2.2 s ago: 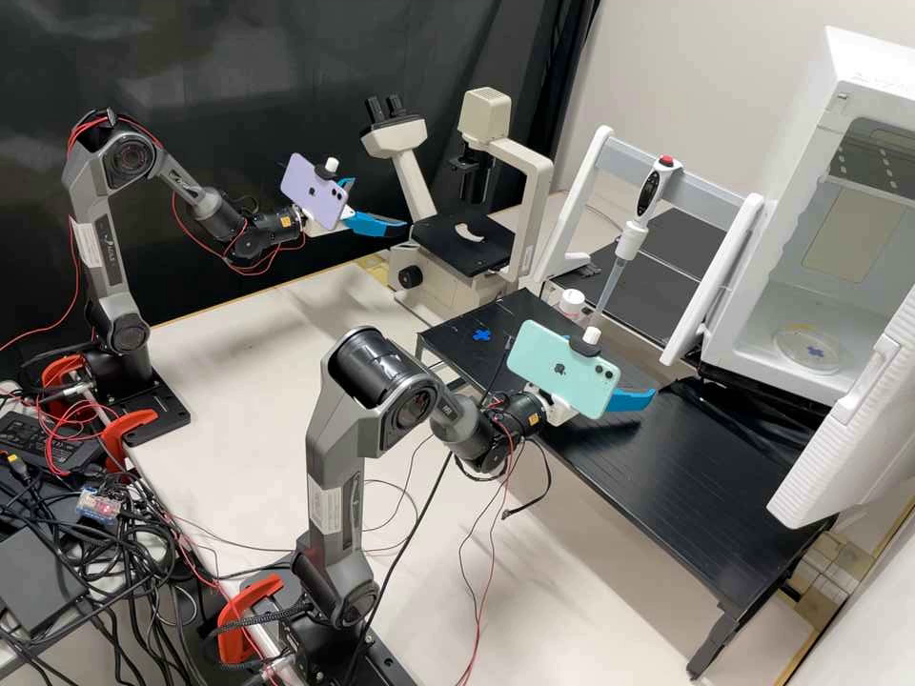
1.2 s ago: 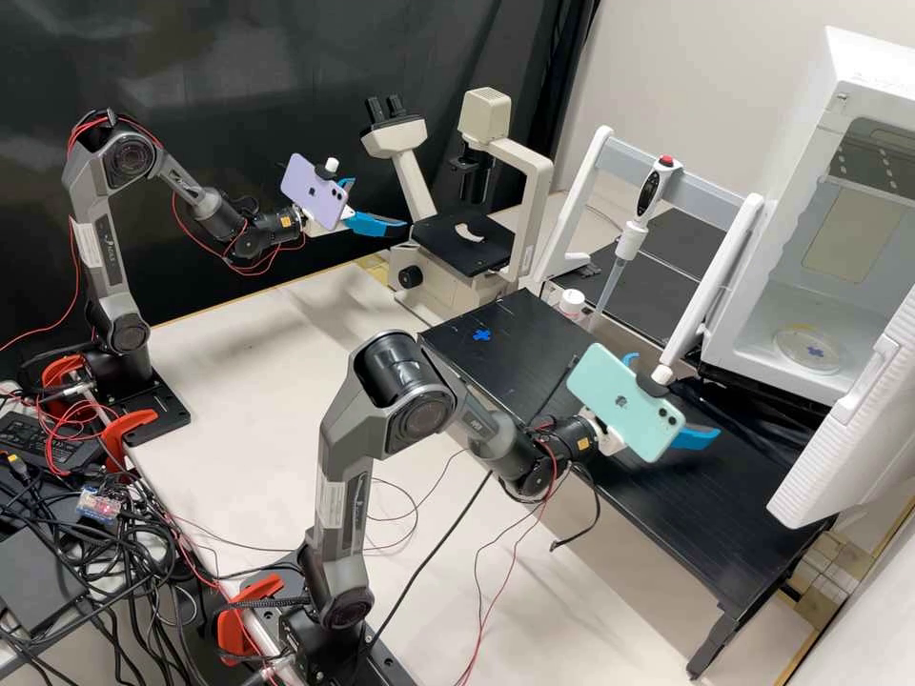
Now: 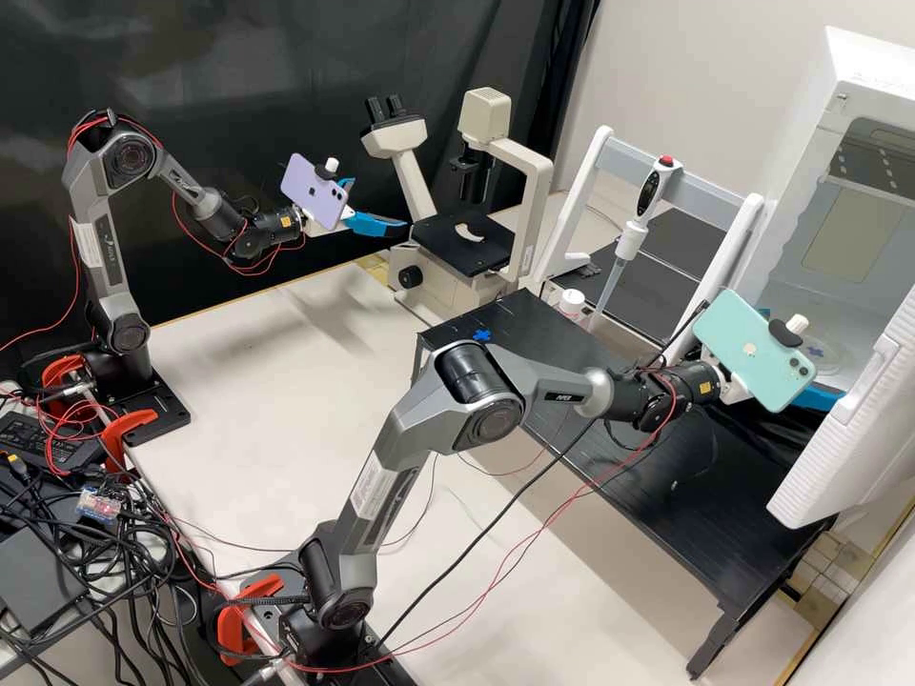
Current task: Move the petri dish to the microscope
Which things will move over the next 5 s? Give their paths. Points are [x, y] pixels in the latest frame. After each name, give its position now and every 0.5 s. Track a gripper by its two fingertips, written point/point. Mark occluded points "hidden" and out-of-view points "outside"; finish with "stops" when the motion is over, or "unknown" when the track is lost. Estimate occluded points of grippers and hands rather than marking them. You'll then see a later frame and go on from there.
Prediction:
clear petri dish: [809, 349] [809, 349] [809, 349] [809, 349] [809, 349] [809, 349] [808, 348] [805, 346] [802, 356] [789, 375] [728, 363]
robot's right gripper: [841, 395]/[772, 319] [836, 388]/[766, 321] [845, 389]/[772, 327] [849, 386]/[774, 327] [846, 382]/[772, 325] [825, 365]/[776, 329] [818, 366]/[770, 329] [815, 369]/[766, 332] [821, 377]/[773, 337] [823, 397]/[773, 351] [769, 403]/[719, 353]

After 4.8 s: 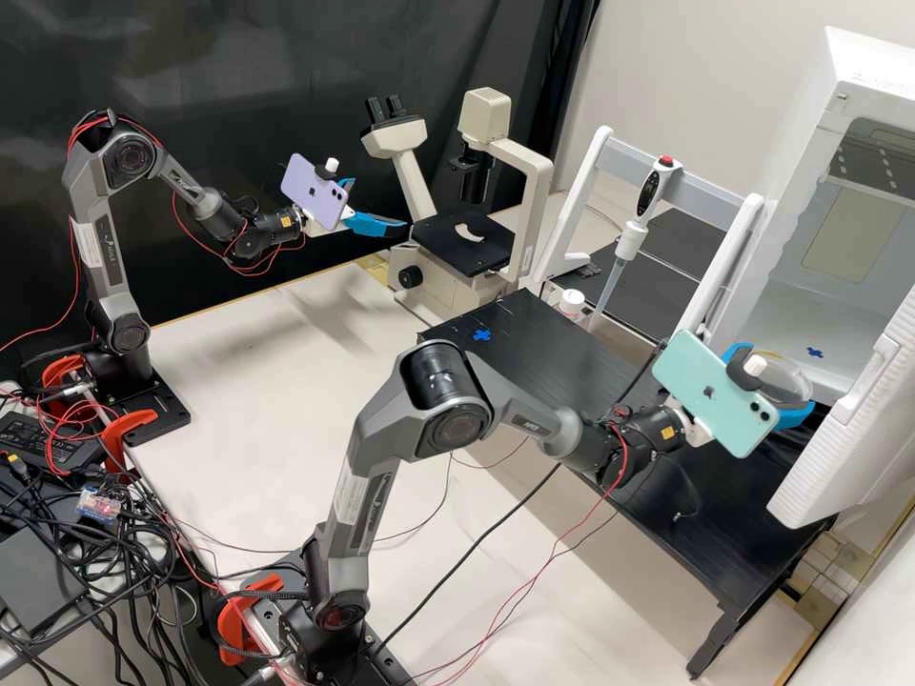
clear petri dish: [773, 382] [659, 334] [558, 280] hidden hidden hidden hidden hidden hidden hidden hidden
robot's right gripper: [804, 407]/[755, 357] [690, 358]/[636, 317] [588, 290]/[531, 269] [526, 253]/[470, 242] [479, 239]/[425, 234] [483, 241]/[433, 230] [485, 245]/[438, 234] [483, 241]/[436, 231] [508, 256]/[438, 237] [504, 258]/[434, 240] [498, 252]/[426, 234]

